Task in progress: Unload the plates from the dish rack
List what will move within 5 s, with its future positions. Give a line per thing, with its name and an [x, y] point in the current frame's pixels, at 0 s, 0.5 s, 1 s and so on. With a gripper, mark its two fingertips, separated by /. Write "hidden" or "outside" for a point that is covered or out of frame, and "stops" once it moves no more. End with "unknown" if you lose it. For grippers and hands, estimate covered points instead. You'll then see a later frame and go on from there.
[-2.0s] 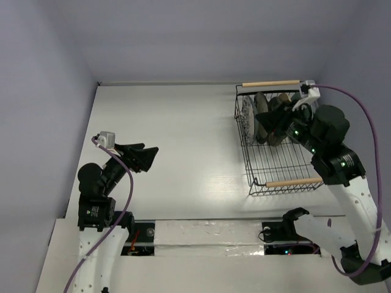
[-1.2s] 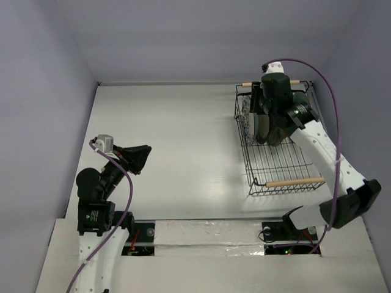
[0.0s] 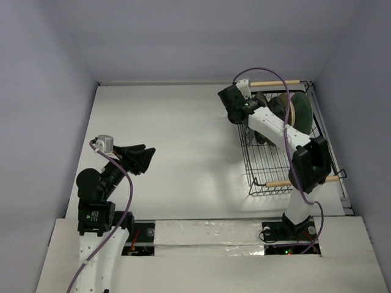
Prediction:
blue floral white plate: [249, 120] [250, 106] [229, 94] [169, 138] [157, 141] [160, 146] stops
cream plate with dark metallic rim: [261, 118] [261, 118] [261, 118] [261, 118] [261, 118] [261, 118] [261, 118] [261, 118] [261, 118] [250, 113] [232, 105]
right gripper: [242, 120]/[248, 121] [244, 110]/[249, 112] [239, 93]/[241, 99] [180, 133]/[182, 136] [166, 139]/[170, 142] [166, 144]/[177, 148] [216, 121]/[226, 127] [246, 117]/[257, 122] [252, 118]/[261, 121] [248, 115]/[253, 118] [239, 109]/[243, 113]

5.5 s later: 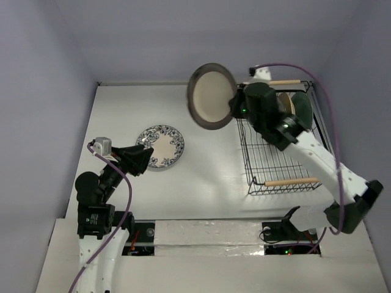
cream plate with dark metallic rim: [212, 96] [170, 136] [166, 140] [165, 142] [162, 143] stops
grey reindeer plate: [276, 121] [276, 121] [276, 121] [276, 121] [276, 121] [275, 121] [275, 120] [271, 115] [266, 107] [238, 110] [170, 141]
right gripper: [229, 103]/[232, 108] [186, 138]/[189, 140] [181, 142]/[185, 145] [175, 143]/[187, 146] [217, 126]/[226, 129] [271, 115]/[280, 123] [269, 118]/[276, 121] [272, 112]/[276, 116] [276, 103]/[279, 109] [253, 104]/[256, 111] [184, 131]/[188, 134]

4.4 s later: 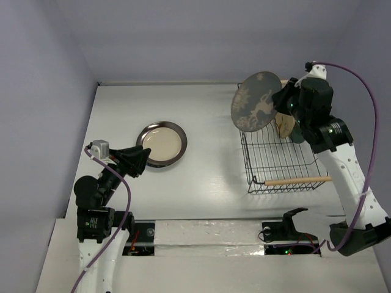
grey reindeer plate: [257, 101] [185, 134] [167, 145] stops
tan bird plate: [285, 115] [285, 115] [285, 115] [285, 115] [285, 115] [285, 115] [285, 115] [284, 115] [284, 114] [278, 106] [236, 115]
right gripper: [272, 97]/[275, 105] [199, 125]/[203, 129] [179, 138]/[185, 141] [176, 142]/[187, 145] [209, 131]/[219, 133] [259, 119]/[271, 122] [273, 115]/[283, 117] [274, 112]/[280, 113] [274, 111]/[280, 112] [274, 108]/[280, 110] [244, 116]/[248, 118]

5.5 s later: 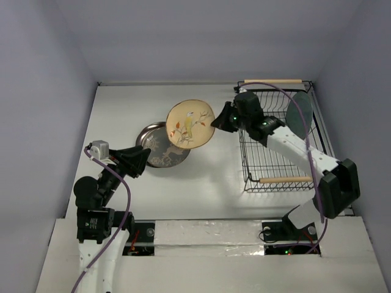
tan bird plate: [191, 124] [178, 135] [167, 143] [163, 143] stops
teal green plate: [300, 117] [300, 117] [300, 117] [300, 117] [300, 117] [300, 117] [300, 117] [300, 117] [304, 115] [304, 105] [273, 90]
right gripper: [211, 125]/[214, 126] [196, 134]/[201, 136] [183, 141]/[193, 144] [200, 132]/[210, 136] [290, 115]/[300, 118] [296, 114]/[305, 118] [301, 113]/[310, 117] [305, 113]/[310, 117] [310, 112]/[314, 116] [315, 105]/[319, 109] [289, 92]/[294, 101]

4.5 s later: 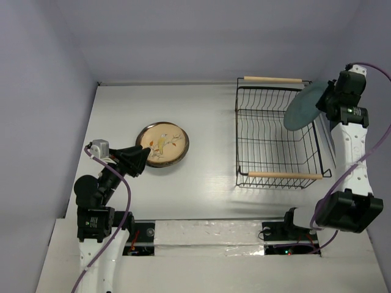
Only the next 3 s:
teal green plate: [306, 106] [276, 89] [220, 116] [169, 140] [166, 142] stops
right gripper: [316, 106]/[320, 109] [293, 90]/[298, 100] [235, 114]/[239, 120] [184, 135]/[188, 137] [178, 139]/[189, 142] [193, 134]/[200, 140] [254, 122]/[259, 142]

